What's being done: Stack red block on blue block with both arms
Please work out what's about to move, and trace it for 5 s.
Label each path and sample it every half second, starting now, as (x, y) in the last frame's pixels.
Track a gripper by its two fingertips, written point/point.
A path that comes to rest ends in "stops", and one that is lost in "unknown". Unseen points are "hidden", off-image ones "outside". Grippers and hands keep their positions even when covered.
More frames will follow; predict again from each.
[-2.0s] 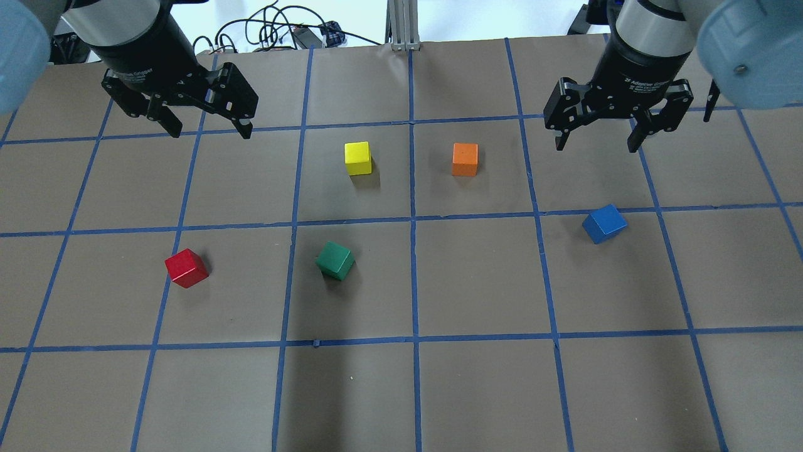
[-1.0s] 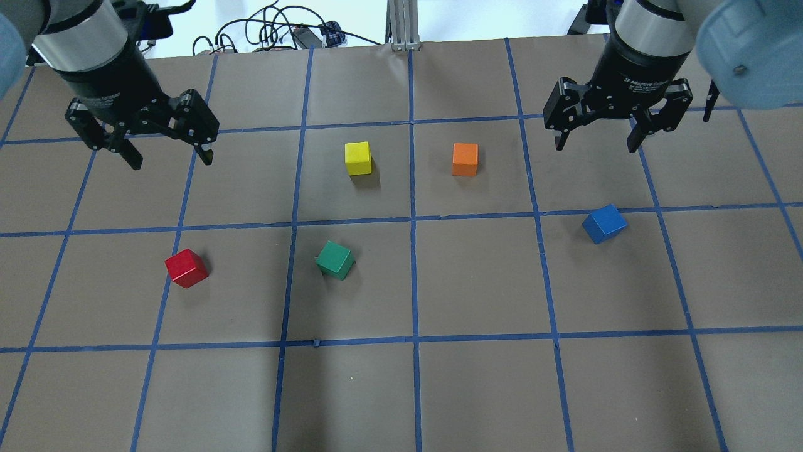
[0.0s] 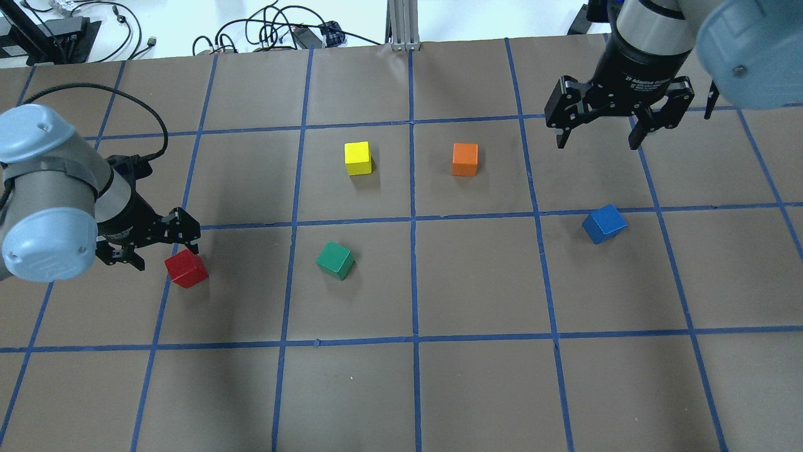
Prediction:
red block: (187, 267) (187, 267) (203, 245) (221, 219) (245, 193) (325, 184) (395, 183) (400, 194) (404, 203) stops
robot's left gripper: (143, 264)/(192, 247) (160, 277)/(205, 262) (164, 273)/(201, 262) (160, 253)/(188, 249) (227, 194)/(255, 196) (323, 174)/(349, 175) (376, 181)/(401, 180) (385, 194)/(412, 193) (347, 173)/(392, 170) (228, 134)/(280, 132) (186, 121)/(246, 120)
robot's right gripper: (562, 144)/(628, 145) (562, 144)/(628, 145) (562, 144)/(628, 145) (563, 144)/(629, 145) (562, 145)/(628, 147) (562, 145)/(628, 147) (563, 145)/(629, 146) (562, 146)/(628, 147) (562, 145)/(628, 147) (553, 146)/(617, 149) (525, 137)/(583, 139)

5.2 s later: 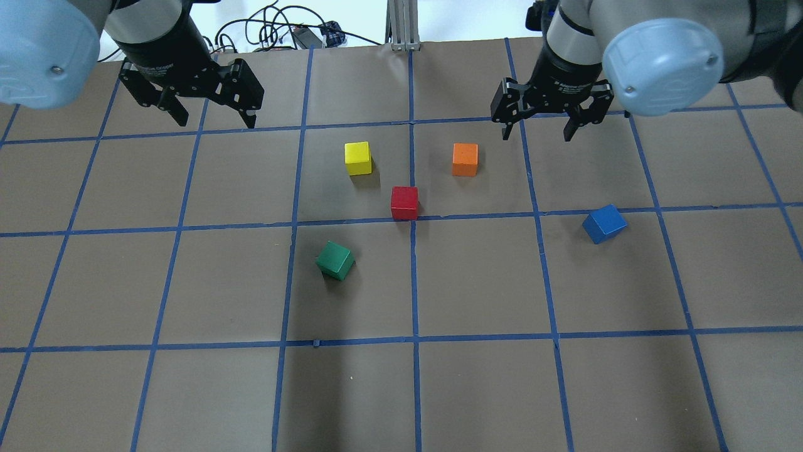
red block: (404, 203) (404, 203) (404, 203) (404, 203) (405, 203) (425, 187) (489, 157) (585, 140) (624, 157) (625, 176) (620, 191)
robot's left gripper: (186, 121)/(248, 121) (189, 132)/(252, 133) stops
robot's right gripper: (505, 136)/(562, 138) (436, 156)/(486, 158) (396, 181)/(442, 181) (385, 193)/(428, 193) (390, 200)/(424, 200) (400, 191)/(426, 191) (473, 149)/(503, 151) (572, 138)/(602, 134) (615, 156)/(643, 149) (610, 177)/(636, 169) (606, 192)/(632, 184)

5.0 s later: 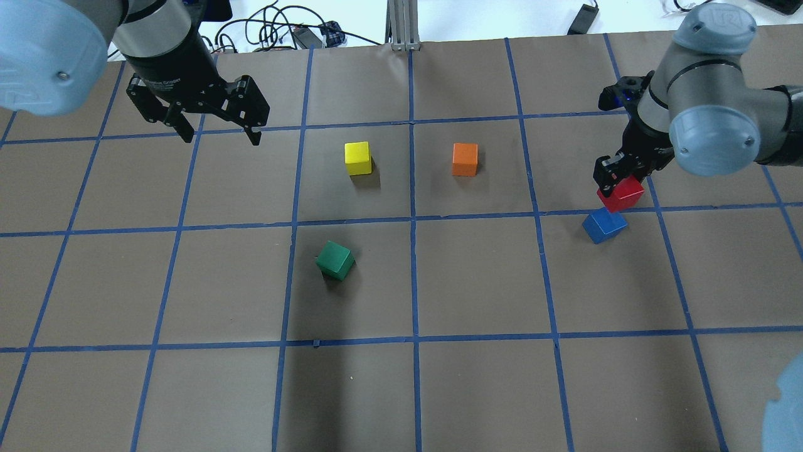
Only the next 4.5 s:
red block: (620, 192) (617, 208) stops
robot's right gripper: (606, 193)/(631, 185) (603, 208)/(628, 201) (602, 210)/(627, 202) (601, 206)/(626, 198) (601, 208)/(627, 199) (599, 202)/(643, 188) (623, 172)/(677, 160) (601, 149)/(666, 140) (554, 154)/(619, 148) (546, 158)/(611, 153)

